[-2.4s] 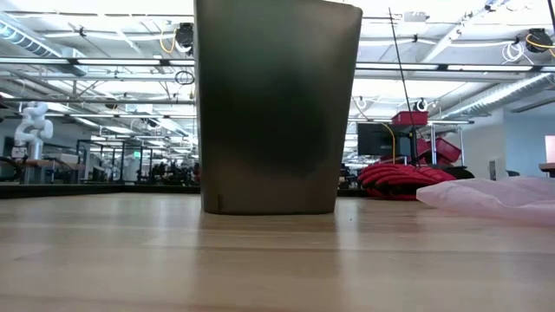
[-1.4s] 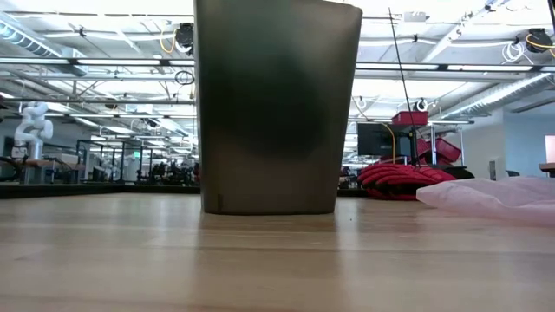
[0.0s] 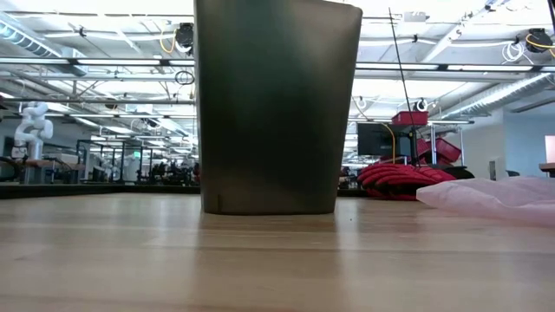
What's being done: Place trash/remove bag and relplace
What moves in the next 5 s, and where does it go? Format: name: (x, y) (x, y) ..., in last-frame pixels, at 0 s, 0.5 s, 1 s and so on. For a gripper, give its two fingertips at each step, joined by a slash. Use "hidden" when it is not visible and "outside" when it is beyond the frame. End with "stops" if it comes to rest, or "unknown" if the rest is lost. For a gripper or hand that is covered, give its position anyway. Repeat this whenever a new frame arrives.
dark gray trash bin: (274, 103) (274, 103) (274, 103) (274, 103) (274, 103) (274, 103) (274, 103) (274, 103) (273, 103) (261, 104) (234, 107)
green trash bag: hidden hidden hidden hidden hidden hidden hidden hidden hidden (248, 62) (232, 63)
robot's right gripper: outside outside outside (236, 6)/(236, 6) (235, 5)/(235, 5) outside outside outside outside/(241, 17) (185, 29)/(204, 47) outside

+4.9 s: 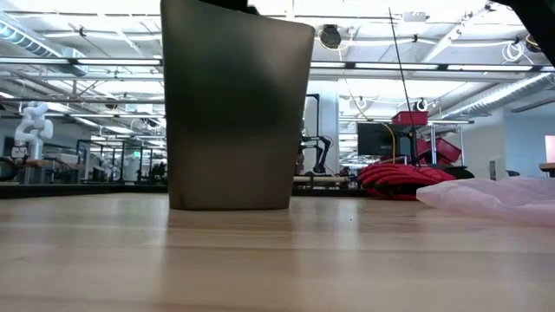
green trash bag: (232, 69) (232, 37) (249, 10) (282, 8) (304, 26) (324, 44) (336, 53) (332, 57) (330, 59) (320, 69) hidden
robot's left gripper: outside outside outside outside (240, 29)/(240, 29) (261, 57)/(261, 57) (280, 46)/(280, 46) (254, 43)/(254, 43) (254, 67)/(254, 67) outside outside
robot's right gripper: (189, 14)/(189, 14) outside outside outside outside outside (320, 13)/(320, 13) (313, 17)/(313, 17) (313, 17)/(313, 17) (309, 24)/(309, 24) (268, 25)/(268, 25)

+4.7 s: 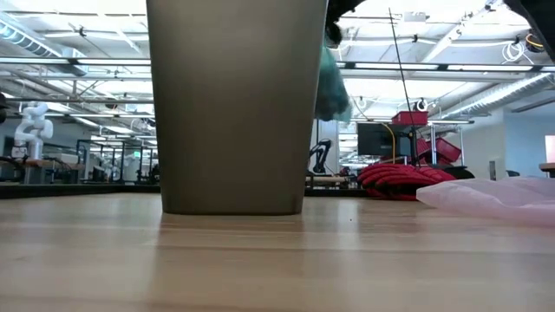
green trash bag: (314, 76) hidden hidden hidden hidden hidden (189, 62) (187, 99) (173, 134) (149, 149) (124, 158)
robot's left gripper: outside outside outside outside outside outside (214, 6)/(214, 6) (203, 56)/(203, 56) (186, 95)/(186, 95) (161, 133)/(161, 133) (121, 146)/(121, 146)
robot's right gripper: (295, 29)/(295, 29) (264, 15)/(264, 15) outside outside outside outside outside outside stops

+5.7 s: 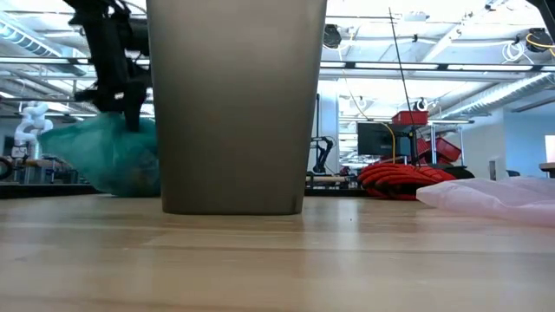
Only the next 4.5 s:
dark gray trash bin: (235, 96) (235, 96) (235, 96) (235, 96) (235, 96) (235, 96) (235, 96) (235, 96) (238, 96) (266, 98)
green trash bag: (118, 153) (117, 153) (112, 156) (107, 159) stops
robot's left gripper: (119, 124)/(132, 122) (157, 92)/(166, 87) (156, 150)/(157, 149) (155, 149)/(155, 149) (136, 120)/(136, 120) (125, 150)/(125, 150) (153, 76)/(153, 76) (165, 25)/(165, 25) (166, 19)/(166, 19) (175, 10)/(175, 10)
robot's right gripper: outside outside outside outside outside outside outside (293, 15)/(294, 22) (289, 71)/(294, 79) (316, 76)/(316, 76)

